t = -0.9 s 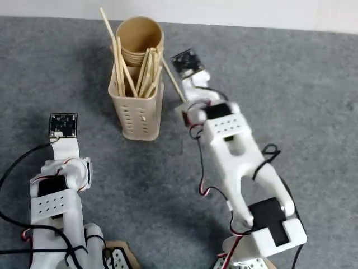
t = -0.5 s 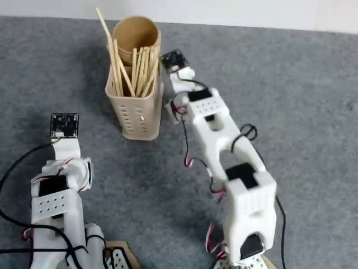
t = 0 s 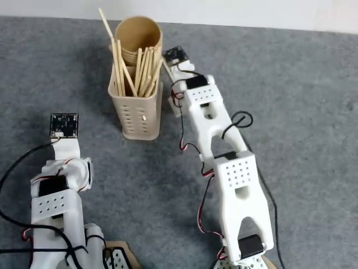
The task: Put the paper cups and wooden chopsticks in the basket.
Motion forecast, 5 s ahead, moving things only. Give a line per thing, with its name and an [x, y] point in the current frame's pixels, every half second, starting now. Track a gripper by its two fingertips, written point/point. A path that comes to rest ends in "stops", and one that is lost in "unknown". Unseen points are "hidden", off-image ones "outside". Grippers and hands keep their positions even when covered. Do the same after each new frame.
wooden chopstick: [176, 85] [185, 90] [191, 111] [196, 132] [196, 145] [190, 146] [190, 147] [194, 128] [151, 40] [125, 41] [134, 63]
right gripper: [178, 94]/[183, 92] [188, 102]/[192, 100] [194, 122]/[198, 120] [200, 142]/[204, 140] [198, 149]/[206, 145] [186, 141]/[198, 136] [183, 142]/[191, 138] [191, 122]/[195, 119] [148, 50]/[156, 47] [119, 43]/[128, 40] [152, 53]/[159, 51]

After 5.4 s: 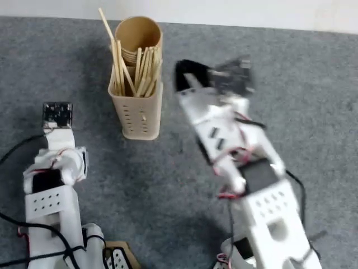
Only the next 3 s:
left gripper: [62, 154]/[67, 154] [40, 170]/[46, 170] [73, 186]/[78, 187] [75, 187]/[80, 188] [77, 192]/[82, 192] stops
right gripper: [178, 62]/[183, 60] [222, 131]/[227, 129] [234, 157]/[239, 156] [247, 162]/[252, 160] [243, 184]/[248, 184] stops

